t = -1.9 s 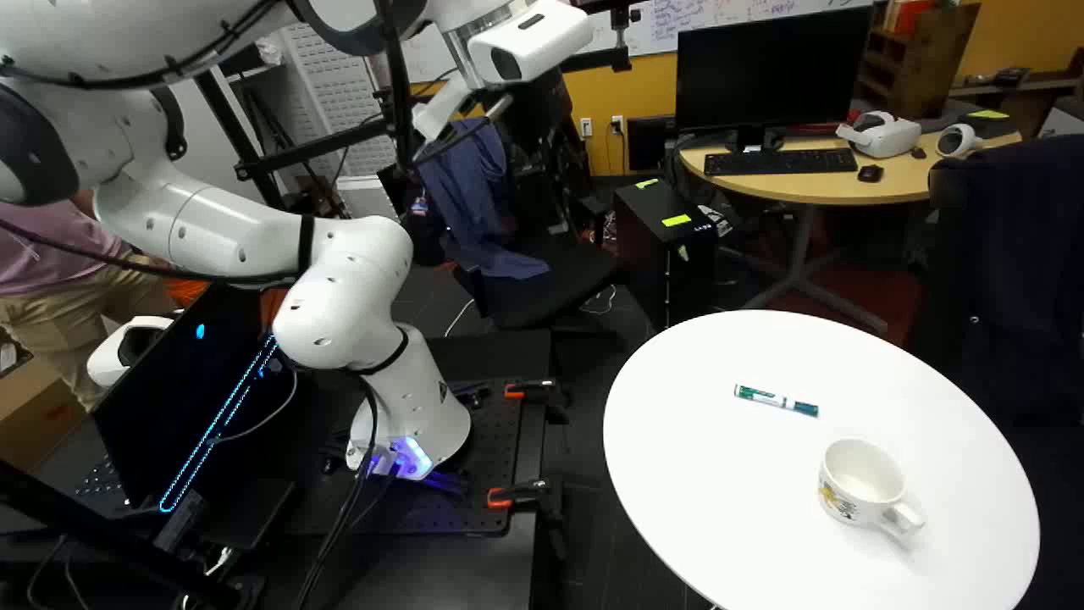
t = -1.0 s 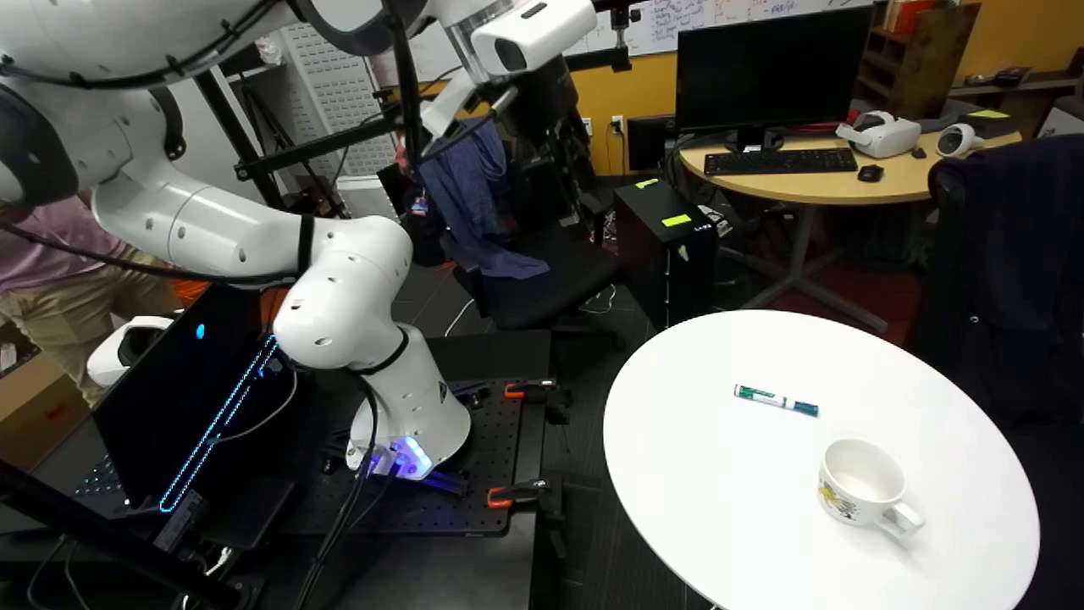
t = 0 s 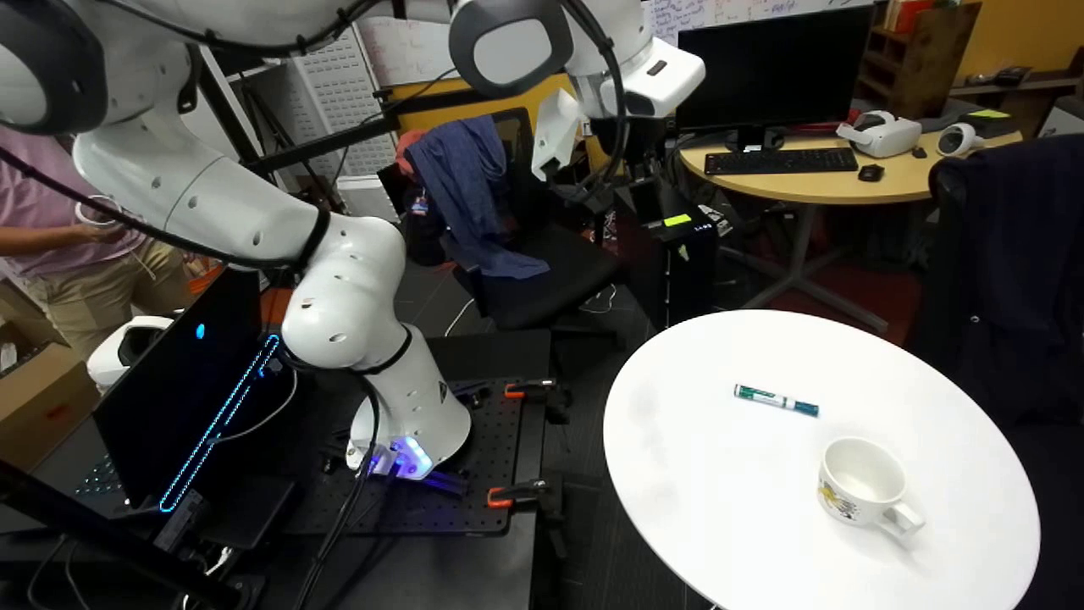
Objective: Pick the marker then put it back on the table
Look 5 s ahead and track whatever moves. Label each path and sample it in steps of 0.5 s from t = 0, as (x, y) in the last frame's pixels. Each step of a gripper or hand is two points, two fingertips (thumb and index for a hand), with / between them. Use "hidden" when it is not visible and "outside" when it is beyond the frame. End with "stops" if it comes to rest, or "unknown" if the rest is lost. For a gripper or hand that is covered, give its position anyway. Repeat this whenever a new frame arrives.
human hand on the left: (108, 217)/(124, 230) (123, 235)/(138, 249) (139, 253)/(152, 267) (137, 265)/(149, 279) (148, 273)/(159, 287) (66, 206)/(85, 216) (54, 199)/(74, 209) (63, 210)/(82, 221) (58, 205)/(77, 216) stops
gripper: (662, 232)/(654, 190) (702, 259)/(700, 214) (718, 294)/(727, 250) (730, 329)/(741, 289) (744, 359)/(752, 318) (764, 372)/(770, 332) (766, 373)/(772, 333) (783, 396)/(788, 357) (812, 420)/(814, 380) stops

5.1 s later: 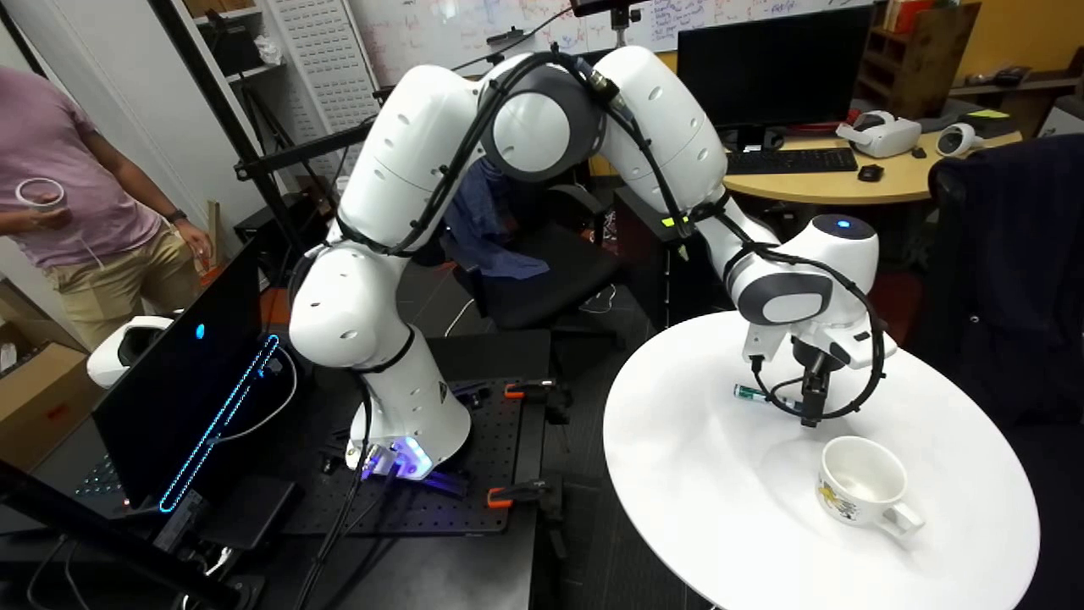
green and white marker: (776, 400) (776, 401) (770, 399) (763, 396) (754, 406) (750, 437) (747, 459) (750, 449) (750, 443) (749, 437) (747, 433)
human hand on the left: (52, 203)/(71, 215) (54, 203)/(73, 215) (42, 193)/(61, 205) (27, 180)/(46, 192) (16, 185)/(33, 197) (14, 188)/(32, 197) (3, 166)/(14, 176) outside outside outside (6, 143)/(19, 150)
gripper: (810, 424)/(813, 386) (806, 423)/(809, 394) (809, 412)/(809, 404) (798, 412)/(799, 404) (788, 419)/(787, 411) (788, 448)/(784, 441) (781, 466)/(772, 460) (779, 437)/(768, 434) (767, 404)/(756, 402) (757, 394)/(737, 390) (771, 392)/(724, 379)

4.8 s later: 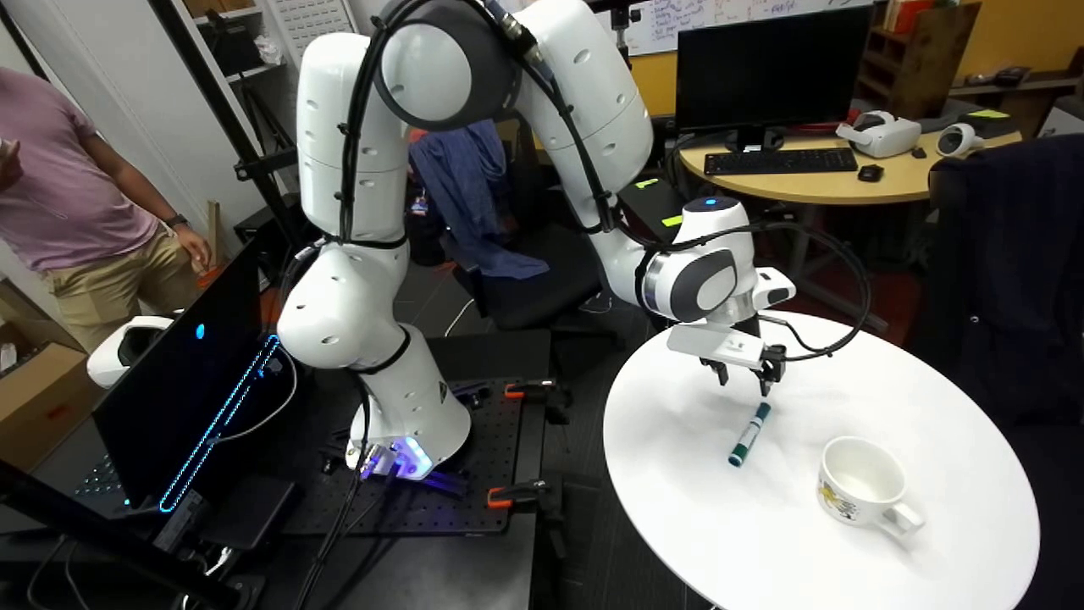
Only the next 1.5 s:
gripper: (764, 390)/(727, 382) (780, 397)/(732, 378) (786, 393)/(750, 366) (801, 402)/(780, 367)

